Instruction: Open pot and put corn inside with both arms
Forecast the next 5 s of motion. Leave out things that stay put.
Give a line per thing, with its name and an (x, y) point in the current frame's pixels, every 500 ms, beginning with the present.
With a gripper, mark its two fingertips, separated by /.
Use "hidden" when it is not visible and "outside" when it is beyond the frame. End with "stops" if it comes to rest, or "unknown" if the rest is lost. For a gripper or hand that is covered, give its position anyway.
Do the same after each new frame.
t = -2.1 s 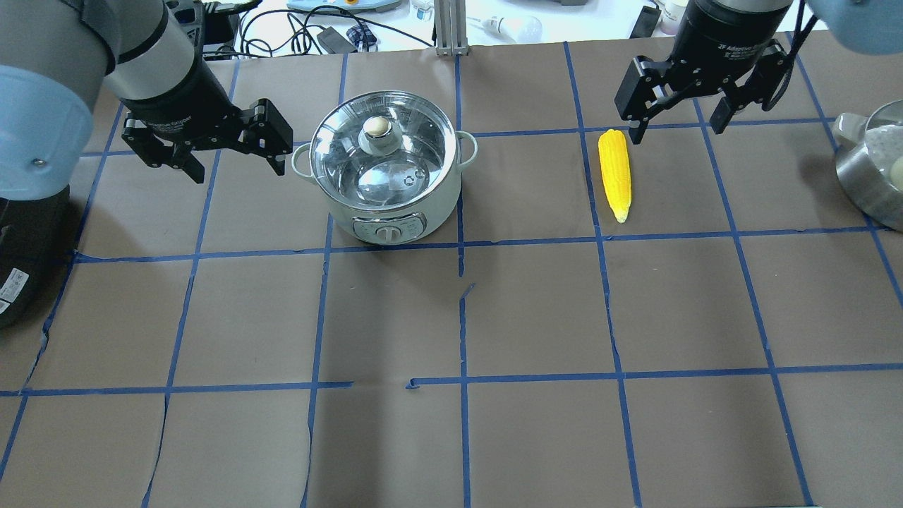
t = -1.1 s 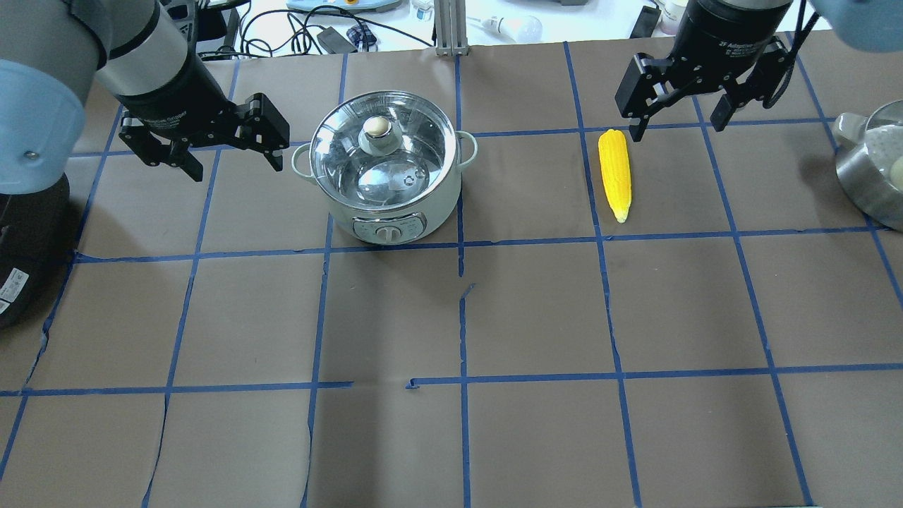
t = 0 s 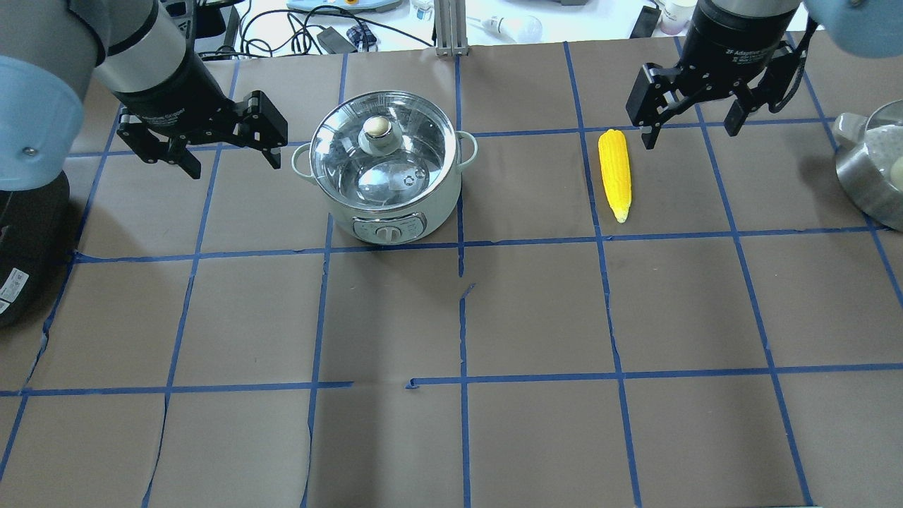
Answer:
glass pot lid: (384, 150) (384, 150) (384, 150) (384, 150) (384, 150) (384, 150) (384, 150) (384, 150) (383, 148) (350, 139) (291, 124)
yellow corn cob: (615, 174) (615, 174) (615, 174) (615, 174) (615, 174) (615, 174) (615, 174) (615, 172) (616, 154) (582, 132) (516, 121)
robot's left gripper: (203, 173)/(276, 163) (202, 172)/(275, 163) (202, 173)/(275, 164) (224, 153)/(293, 144) (298, 123)/(359, 116) (331, 121)/(387, 115) (345, 131)/(399, 126) (354, 135)/(401, 130) (363, 134)/(393, 131) (355, 113)/(385, 110) (283, 98)/(315, 93)
robot's right gripper: (649, 144)/(725, 132) (650, 142)/(726, 130) (640, 138)/(712, 127) (613, 136)/(674, 127) (598, 153)/(651, 146) (599, 170)/(647, 164) (602, 176)/(648, 174) (603, 177)/(626, 178) (609, 155)/(627, 156) (586, 124)/(605, 125) (508, 104)/(528, 104)

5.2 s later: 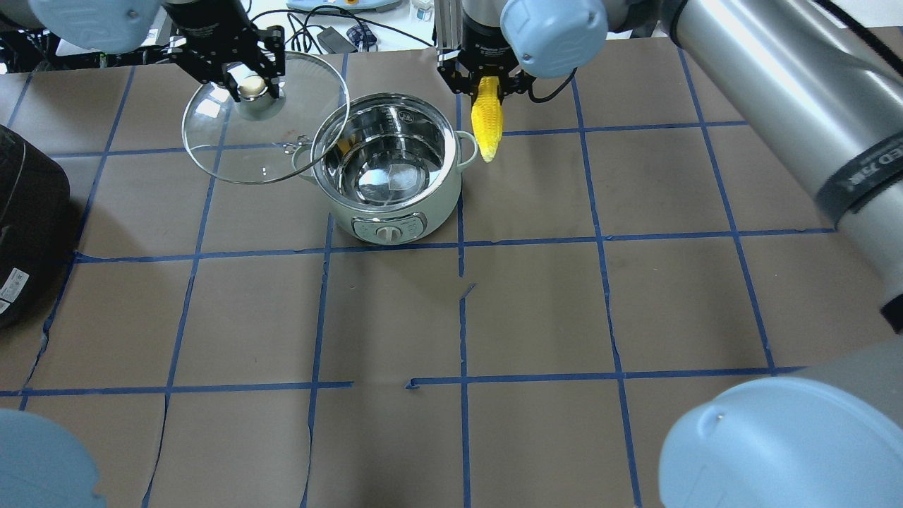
glass pot lid: (265, 117) (207, 153) (190, 199) (197, 230) (195, 248) (198, 251) (202, 253) stops
yellow corn cob: (487, 116) (414, 130) (381, 146) (381, 158) (388, 166) (396, 164) stops
robot's left gripper: (240, 98)/(273, 94) (167, 136)/(197, 135) (168, 185)/(196, 185) (175, 219)/(201, 219) (175, 237)/(201, 237) (177, 240)/(203, 240) (169, 236)/(205, 236) (137, 202)/(191, 202) (135, 140)/(202, 134) (190, 132)/(263, 132) (198, 133)/(272, 134)
robot's right gripper: (475, 106)/(496, 106) (394, 117)/(414, 117) (374, 140)/(393, 140) (366, 143)/(398, 142) (360, 135)/(416, 134) (417, 109)/(479, 111) (541, 103)/(608, 101) (576, 130)/(644, 127) (581, 126)/(649, 124) (590, 121)/(660, 119) (598, 119)/(671, 117)

